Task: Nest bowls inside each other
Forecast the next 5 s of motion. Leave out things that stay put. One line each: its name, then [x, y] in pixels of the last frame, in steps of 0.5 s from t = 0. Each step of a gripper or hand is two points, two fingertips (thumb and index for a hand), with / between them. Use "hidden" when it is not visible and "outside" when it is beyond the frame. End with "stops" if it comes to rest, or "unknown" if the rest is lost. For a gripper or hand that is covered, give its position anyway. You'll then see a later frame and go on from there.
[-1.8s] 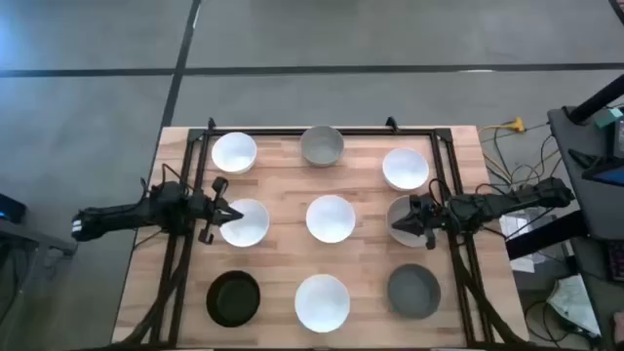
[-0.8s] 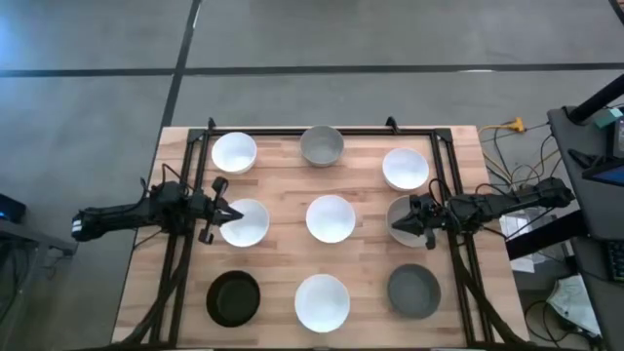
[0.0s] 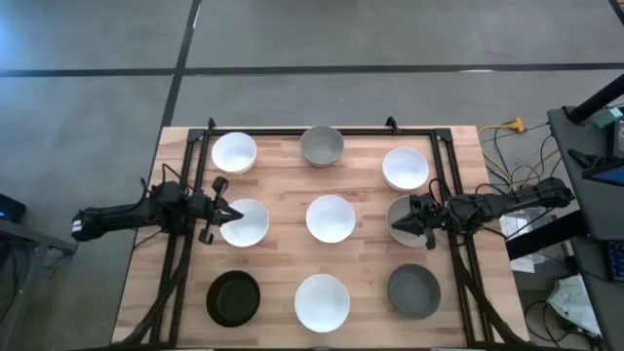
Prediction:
robot's left gripper: [246, 218]/[246, 218] [246, 218]/[246, 218] [246, 218]/[246, 218] [248, 210]/[248, 210] [136, 163]/[136, 163] [123, 134]/[123, 134] [246, 137]/[246, 137] [275, 162]/[275, 162] [267, 167]/[267, 167] [251, 175]/[251, 175] [248, 181]/[248, 181]
robot's right gripper: [392, 226]/[392, 226] [393, 220]/[393, 220] [419, 190]/[419, 190] [413, 162]/[413, 162] [390, 145]/[390, 145] [395, 140]/[395, 140] [408, 142]/[408, 142] [377, 186]/[377, 186] [390, 228]/[390, 228] [388, 162]/[388, 162] [381, 156]/[381, 156]

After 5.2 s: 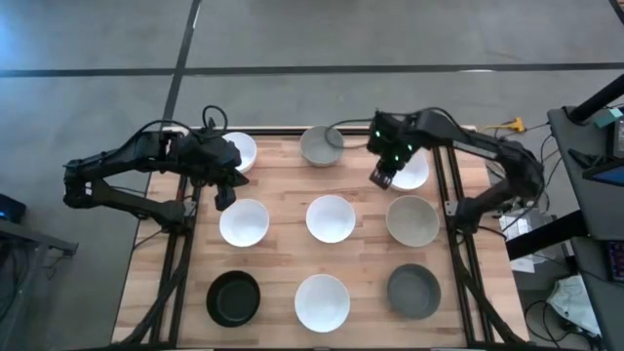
white bowl: [405, 169] [405, 169] [405, 169] [405, 169] [405, 168] [408, 168] [403, 145] [375, 142] [352, 166] [328, 189] [323, 203]
robot's right gripper: [378, 174]/[378, 174] [392, 172]/[395, 168] [394, 180]/[399, 174] [391, 185]/[396, 181] [392, 189]/[394, 185] [395, 186]/[395, 186] [389, 161]/[389, 161] [375, 169]/[375, 169] [358, 211]/[358, 211] [341, 220]/[341, 220] [342, 226]/[342, 226]

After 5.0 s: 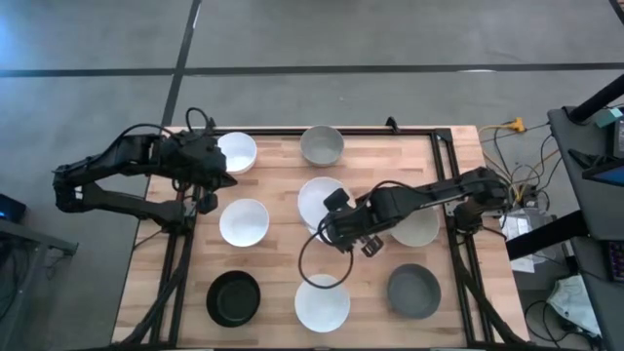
white bowl: [324, 204] [330, 207] [330, 209] [330, 214] [330, 216] stops
robot's right gripper: [343, 226]/[342, 226] [346, 230]/[346, 229] [344, 230]/[344, 230] [344, 235]/[344, 234] [342, 239]/[342, 239] [339, 241]/[339, 241] [340, 241]/[340, 241] [340, 243]/[338, 237] [337, 246]/[335, 240] [338, 242]/[337, 240] [342, 242]/[341, 241]

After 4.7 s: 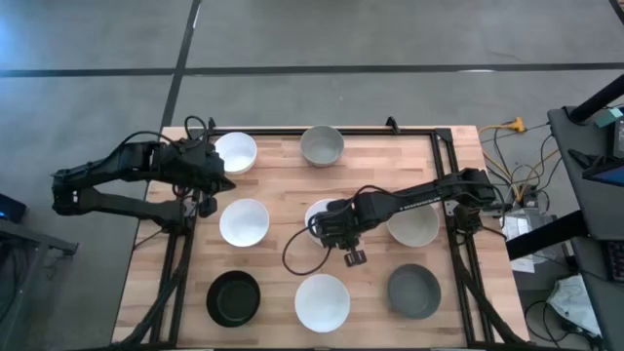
robot's left gripper: [236, 186]/[236, 186] [236, 186]/[236, 186] [236, 186]/[236, 186] [236, 186]/[236, 186] [236, 186]/[236, 186] [238, 187]/[238, 187] [246, 196]/[246, 196] [248, 189]/[250, 195] [251, 191]/[254, 201] [255, 191]/[255, 201] [254, 196]/[254, 204]
robot's right gripper: [338, 242]/[338, 240] [341, 240]/[341, 240] [343, 240]/[343, 240] [344, 240]/[344, 239] [344, 245]/[342, 238] [337, 227]/[337, 222] [334, 207]/[334, 204] [375, 178]/[373, 176] [394, 183]/[392, 182] stops

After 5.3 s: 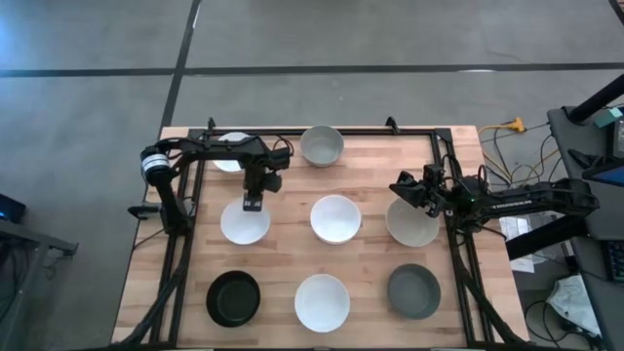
white bowl: [246, 220] [264, 214] [324, 201] [340, 209] [338, 216] stops
robot's left gripper: [255, 199]/[255, 202] [265, 193]/[265, 193] [316, 179]/[316, 179] [328, 194]/[328, 194] [326, 202]/[326, 202] [322, 197]/[322, 197] [319, 201]/[319, 201] [319, 197]/[323, 201] [322, 188]/[327, 194] [321, 194]/[321, 194] [306, 183]/[306, 184]
robot's right gripper: [392, 187]/[390, 185] [392, 187]/[390, 185] [392, 187]/[390, 185] [392, 187]/[390, 186] [397, 167]/[394, 167] [387, 179]/[385, 177] [384, 183]/[382, 180] [383, 185]/[381, 182] [382, 184]/[380, 182] [382, 182]/[380, 180] [383, 216]/[381, 214]

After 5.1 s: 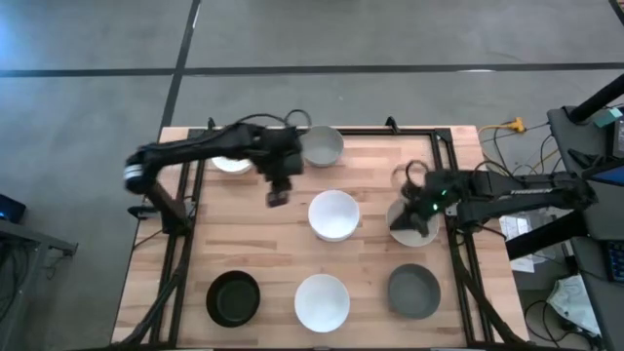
beige bowl: [412, 221] [412, 221] [409, 220] [382, 210] [334, 197] [334, 208] [335, 215] stops
human hand: outside outside outside outside outside outside outside outside outside [102, 248]/[109, 253] [102, 158]/[110, 163]
robot's left gripper: [291, 188]/[291, 189] [262, 201]/[262, 202] [258, 206]/[258, 207] [257, 209]/[257, 209] [255, 213]/[255, 214] [255, 216]/[255, 217] stops
robot's right gripper: [391, 231]/[391, 229] [399, 238]/[403, 230] [396, 244]/[402, 237] [373, 217]/[373, 217] [338, 226]/[338, 226] [339, 232]/[339, 232] [342, 238]/[342, 238] [343, 241]/[343, 239] [342, 241]/[341, 235] [351, 222]/[351, 222] [362, 215]/[362, 215]

